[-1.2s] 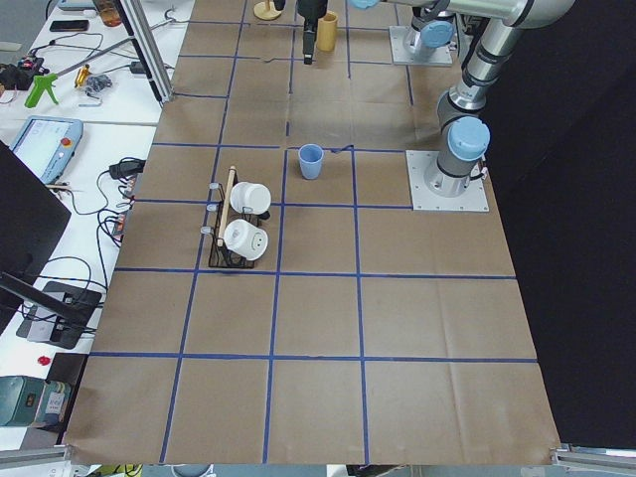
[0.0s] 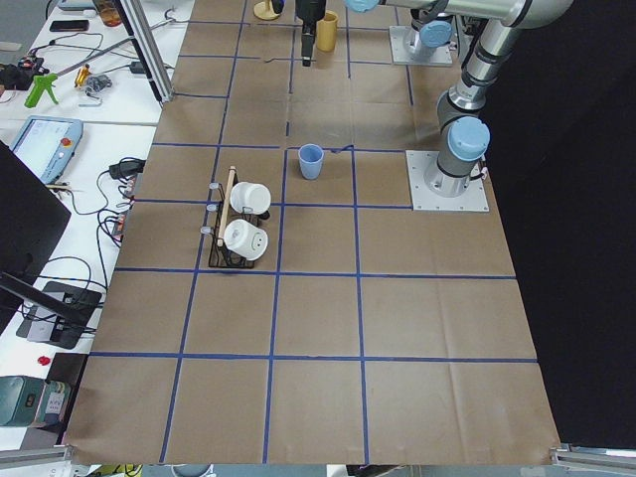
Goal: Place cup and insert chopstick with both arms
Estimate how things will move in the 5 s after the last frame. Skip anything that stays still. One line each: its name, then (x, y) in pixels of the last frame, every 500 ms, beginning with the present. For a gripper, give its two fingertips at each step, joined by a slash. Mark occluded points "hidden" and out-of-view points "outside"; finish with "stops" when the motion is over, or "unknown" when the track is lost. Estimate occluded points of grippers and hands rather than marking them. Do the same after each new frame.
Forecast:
light blue cup: (311, 161) (311, 161) (311, 161) (311, 161) (307, 148) (300, 128) (295, 108) (290, 87) stops
right gripper: (306, 67)/(306, 60) (303, 104)/(303, 97) (303, 134)/(303, 127) (307, 150)/(307, 143) (305, 141)/(305, 134) (300, 120)/(300, 114) (295, 98)/(295, 93) (290, 78)/(290, 73) (293, 73)/(293, 67) (295, 68)/(295, 61) (298, 63)/(298, 56)

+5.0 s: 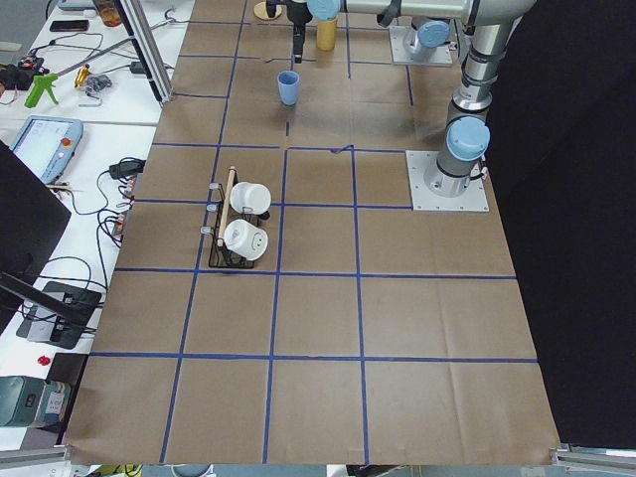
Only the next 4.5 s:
pink chopstick: hidden (290, 5) (282, 22) (277, 37) (278, 50) (279, 64) (280, 73) stops
left gripper: outside outside outside (266, 14)/(263, 12) (267, 31)/(263, 26) (268, 47)/(263, 40) (269, 58)/(263, 50) outside outside outside
right gripper: (298, 63)/(298, 56) (311, 63)/(311, 56) stops

